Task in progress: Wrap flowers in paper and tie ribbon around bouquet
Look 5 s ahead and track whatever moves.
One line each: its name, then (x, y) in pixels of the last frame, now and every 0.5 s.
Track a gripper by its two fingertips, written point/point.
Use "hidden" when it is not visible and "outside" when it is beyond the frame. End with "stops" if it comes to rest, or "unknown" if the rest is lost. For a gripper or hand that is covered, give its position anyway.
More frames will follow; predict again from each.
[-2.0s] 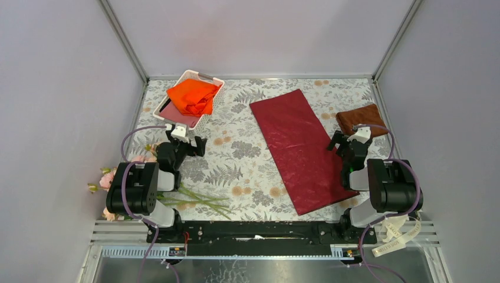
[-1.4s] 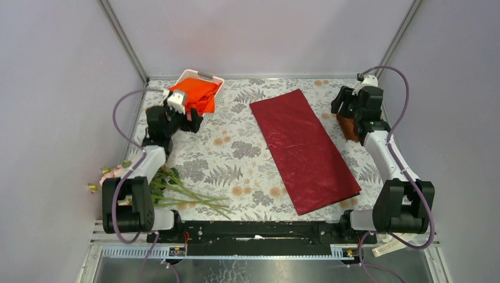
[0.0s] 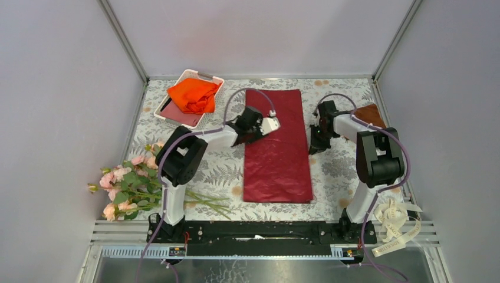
dark red wrapping paper: (277, 147) (266, 144) (266, 144) (266, 144) (263, 142) (267, 132) (269, 131) (271, 132) (272, 134) (271, 136) (270, 138)
robot's left gripper: (248, 128)/(252, 136) (238, 129)/(244, 149) (239, 168)/(238, 189) (242, 171)/(240, 192) (246, 164)/(245, 186) (241, 150)/(243, 173) (235, 132)/(243, 152) (243, 142)/(248, 164) (235, 140)/(239, 162) (233, 132)/(239, 142) (238, 126)/(238, 126)
robot's right gripper: (310, 153)/(312, 153) (295, 153)/(301, 155) (288, 162)/(295, 165) (289, 164)/(290, 164) (279, 151)/(279, 151) (267, 127)/(267, 127) (265, 128)/(265, 128) (266, 125)/(266, 125) (265, 115)/(265, 115) (265, 117)/(265, 117) (280, 112)/(297, 114)

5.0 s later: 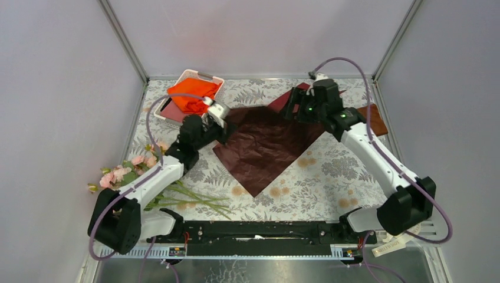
dark red wrapping paper: (270, 138) (259, 134) (258, 130) (251, 128) (254, 126) (285, 118) (282, 125) (280, 131) stops
pale pink rose stem: (168, 185) (168, 185) (168, 185) (168, 185) (168, 185) (168, 185) (168, 185) (168, 185) (168, 185) (168, 185) (180, 172)
robot's left gripper: (237, 125)/(237, 125) (208, 130)/(208, 130) (207, 132)/(207, 132) (208, 132)/(208, 132) (210, 133)/(210, 133) (227, 129)/(227, 129) (220, 129)/(231, 129) (184, 104)/(205, 110) (159, 126)/(182, 131) (158, 131)/(181, 135) (155, 126)/(178, 130)
robot's right gripper: (281, 112)/(298, 114) (307, 129)/(325, 134) (305, 141)/(322, 147) (290, 131)/(301, 138) (295, 130)/(295, 130) (340, 119)/(340, 119) (334, 132)/(349, 137) (280, 125)/(290, 122) (199, 189)/(203, 184) (196, 194)/(198, 191) (198, 185)/(198, 185)

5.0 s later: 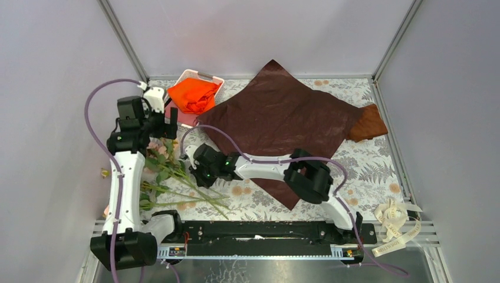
pale pink rose stem: (180, 171) (236, 96) (273, 100) (272, 110) stops
pink rose stem: (181, 179) (181, 179) (181, 179) (181, 179) (181, 179) (182, 178) (191, 158) (229, 93) (286, 109) stops
robot's left gripper: (153, 122)/(177, 127) (141, 98)/(169, 104) (150, 130)/(174, 135) (145, 139)/(169, 142) (147, 141)/(170, 143) (148, 140)/(172, 143) (143, 129)/(168, 132) (140, 105)/(167, 112) (150, 132)/(174, 136) (148, 135)/(172, 138) (148, 137)/(172, 139)
robot's right gripper: (199, 184)/(199, 184) (234, 119)/(234, 119) (283, 126)/(283, 126) (261, 132)/(277, 128) (200, 192)/(203, 185) (203, 190)/(205, 188) (204, 179)/(204, 179) (259, 115)/(259, 115) (277, 126)/(295, 125) (201, 171)/(210, 161) (190, 181)/(191, 179)

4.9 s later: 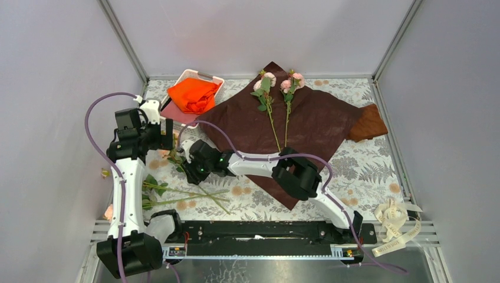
peach rose stem: (191, 174) (192, 170) (245, 91) (256, 97) (266, 104) (277, 112) stops
pink rose stem with bud: (164, 191) (164, 187) (164, 191) (164, 192) (164, 192) (164, 192) (208, 135) (245, 99) (265, 103) (274, 105) (274, 105)
peach rose stem: (163, 206) (163, 202) (165, 207) (165, 207) (165, 207) (165, 207) (165, 207) (165, 207) (165, 207) (166, 206) (182, 198)
robot's left gripper: (148, 137)/(172, 139) (147, 135)/(171, 138) (143, 114)/(169, 121) (152, 131)/(175, 136) (145, 130)/(170, 132) (143, 130)/(167, 131) (135, 119)/(161, 122) (133, 114)/(160, 118) (135, 117)/(162, 121) stops
robot's right gripper: (189, 182)/(193, 177) (193, 172)/(193, 172) (241, 104)/(241, 104) (268, 109)/(287, 108) (191, 180)/(197, 170) (181, 200)/(181, 199) (194, 180)/(194, 180) (268, 105)/(268, 105) (224, 151)/(238, 136) (183, 213)/(185, 196) (191, 201)/(191, 201)

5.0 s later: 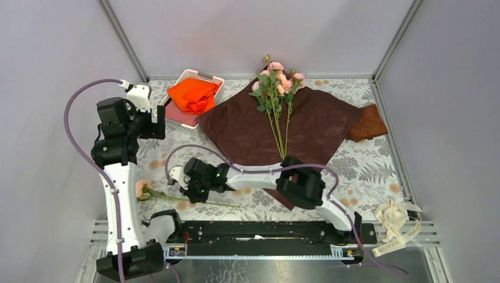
pale pink rose stem: (270, 112) (270, 112) (270, 112) (270, 112) (270, 112) (266, 114) (257, 119) (252, 124) (251, 125) (253, 125) (264, 132)
pink rose stem: (288, 110) (288, 110) (288, 110) (288, 110) (288, 112) (285, 115) (282, 121) (285, 132) (285, 132) (285, 132) (289, 136)
peach rose stem: (277, 112) (277, 112) (277, 112) (277, 112) (277, 112) (276, 114) (275, 120) (278, 131) (278, 131) (278, 131) (283, 136)
pink rose stem with bud: (274, 105) (274, 105) (274, 105) (274, 105) (274, 105) (274, 106) (271, 113) (272, 125) (270, 127) (270, 127) (275, 130)
peach rose stem: (183, 198) (238, 132) (285, 110) (289, 113) (286, 113) (282, 115) (277, 120) (279, 133) (276, 139) (276, 139) (280, 143)
robot's left gripper: (138, 120)/(164, 124) (138, 118)/(164, 121) (165, 131)/(183, 130) (197, 146)/(213, 144) (205, 146)/(220, 142) (210, 139)/(221, 136) (219, 135)/(219, 135) (217, 139)/(217, 139) stops
robot's right gripper: (192, 201)/(192, 201) (252, 147)/(252, 147) (287, 116)/(287, 116) (282, 124)/(301, 123) (279, 129)/(297, 128) (270, 129)/(281, 127) (278, 135)/(279, 135) (278, 146)/(288, 143) (251, 136)/(258, 133) (257, 136)/(258, 136) (267, 143)/(267, 143)

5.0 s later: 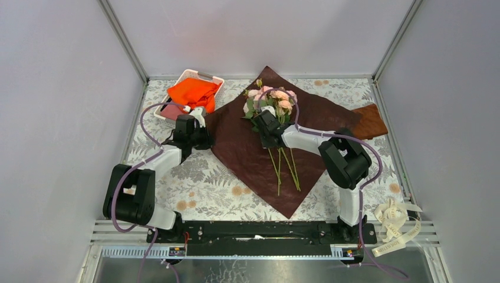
pale pink rose stem: (265, 133) (262, 132) (261, 130) (260, 127) stops
peach rose stem: (280, 143) (280, 142) (279, 139) (279, 135) stops
robot's left gripper: (215, 141)/(215, 141) (215, 141)/(215, 141) (215, 141)/(215, 141) (213, 140)/(213, 140) (206, 129)/(217, 132) (256, 171)/(256, 188) (269, 190)/(261, 211) (273, 177)/(269, 195) (266, 192)/(266, 192) (263, 174)/(263, 174) (259, 171)/(259, 171)
robot's right gripper: (268, 143)/(268, 143) (264, 139)/(281, 135) (284, 151)/(286, 151) (277, 138)/(280, 138) (293, 138)/(308, 138) (321, 160)/(334, 170) (315, 149)/(325, 158) (310, 157)/(319, 166) (310, 156)/(320, 164) (298, 144)/(309, 149) (282, 148)/(284, 149)

